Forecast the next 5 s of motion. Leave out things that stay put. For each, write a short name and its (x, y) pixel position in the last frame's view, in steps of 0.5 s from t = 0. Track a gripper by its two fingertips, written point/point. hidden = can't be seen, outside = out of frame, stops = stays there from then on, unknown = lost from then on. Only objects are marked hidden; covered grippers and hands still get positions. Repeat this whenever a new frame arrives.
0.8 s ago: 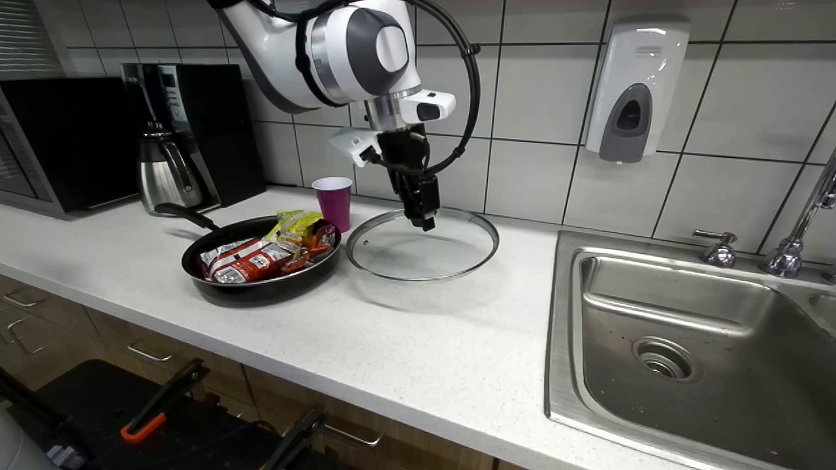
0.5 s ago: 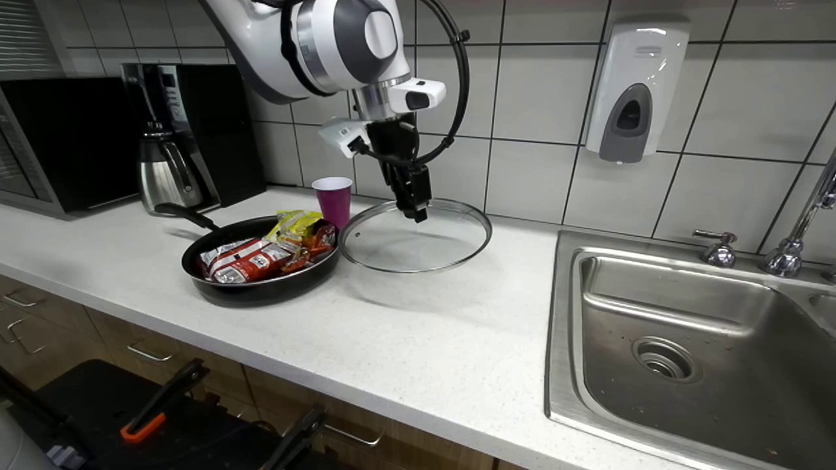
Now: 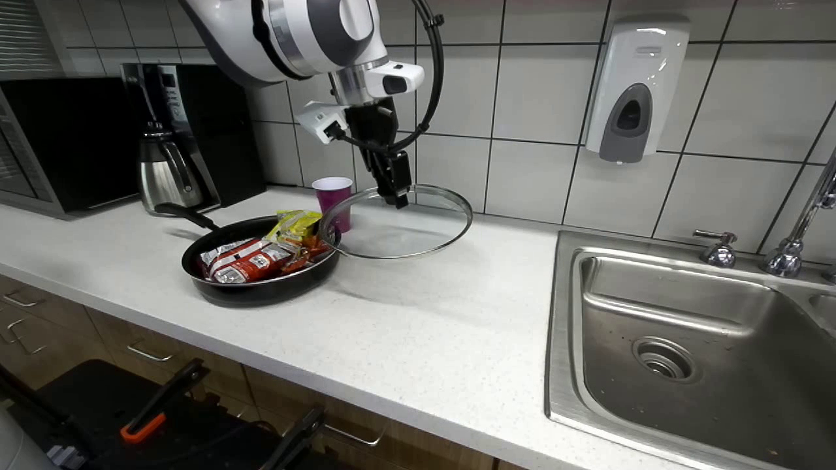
glass lid with black knob: (396, 221) (365, 217) (332, 214) (303, 213) (288, 219) (274, 225) (261, 232) (260, 235) (260, 236) stops
gripper: (403, 206)/(387, 196) (373, 200)/(358, 190) (340, 196)/(326, 188) (310, 196)/(297, 189) (287, 198)/(273, 192) (277, 206)/(262, 201) (270, 214)/(255, 209) (269, 217)/(255, 212) (269, 218)/(255, 213) (270, 224)/(256, 218) (270, 225)/(256, 219)

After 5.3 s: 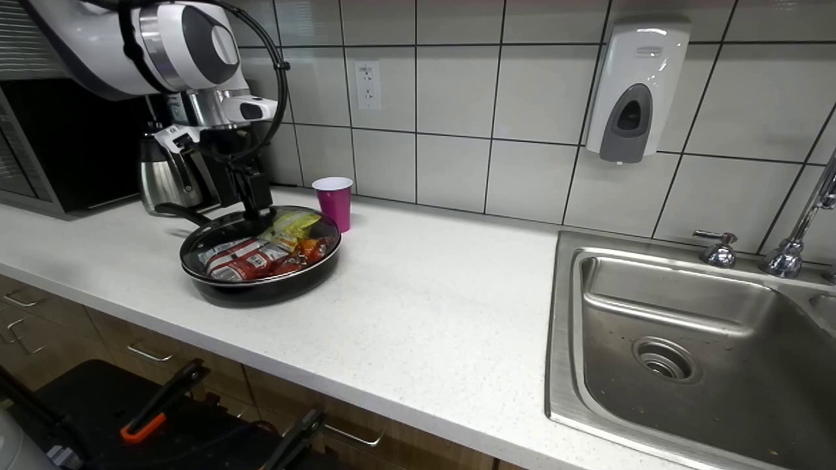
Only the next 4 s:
gripper: (267, 226)/(255, 220) (265, 228)/(254, 221) (265, 229)/(254, 223) (264, 231)/(252, 225) (264, 229)/(248, 222) (265, 208)/(249, 201) (263, 185)/(247, 178) (259, 167)/(242, 160) (259, 166)/(242, 159)

